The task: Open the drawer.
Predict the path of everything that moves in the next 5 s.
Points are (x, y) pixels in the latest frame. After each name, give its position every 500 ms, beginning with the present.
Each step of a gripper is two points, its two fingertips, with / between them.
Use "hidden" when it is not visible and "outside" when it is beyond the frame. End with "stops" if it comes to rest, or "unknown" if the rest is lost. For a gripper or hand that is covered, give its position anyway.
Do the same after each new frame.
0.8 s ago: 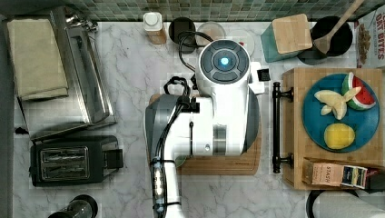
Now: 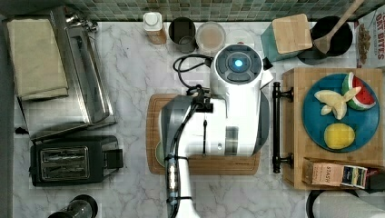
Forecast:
wooden drawer with black handle: (322, 127) (322, 127) (322, 127) (322, 127) (322, 127) (322, 127) (322, 127) (322, 127) (321, 127) (295, 127) (270, 127)
gripper: (243, 108)/(212, 102) (275, 109)/(245, 108) (296, 117)/(266, 114) (297, 117)/(269, 115) (291, 120)/(264, 117) (283, 127)/(258, 123) (281, 125)/(257, 120) (280, 127)/(256, 122) (280, 129)/(256, 123) (264, 123)/(241, 117) (228, 122)/(204, 119)

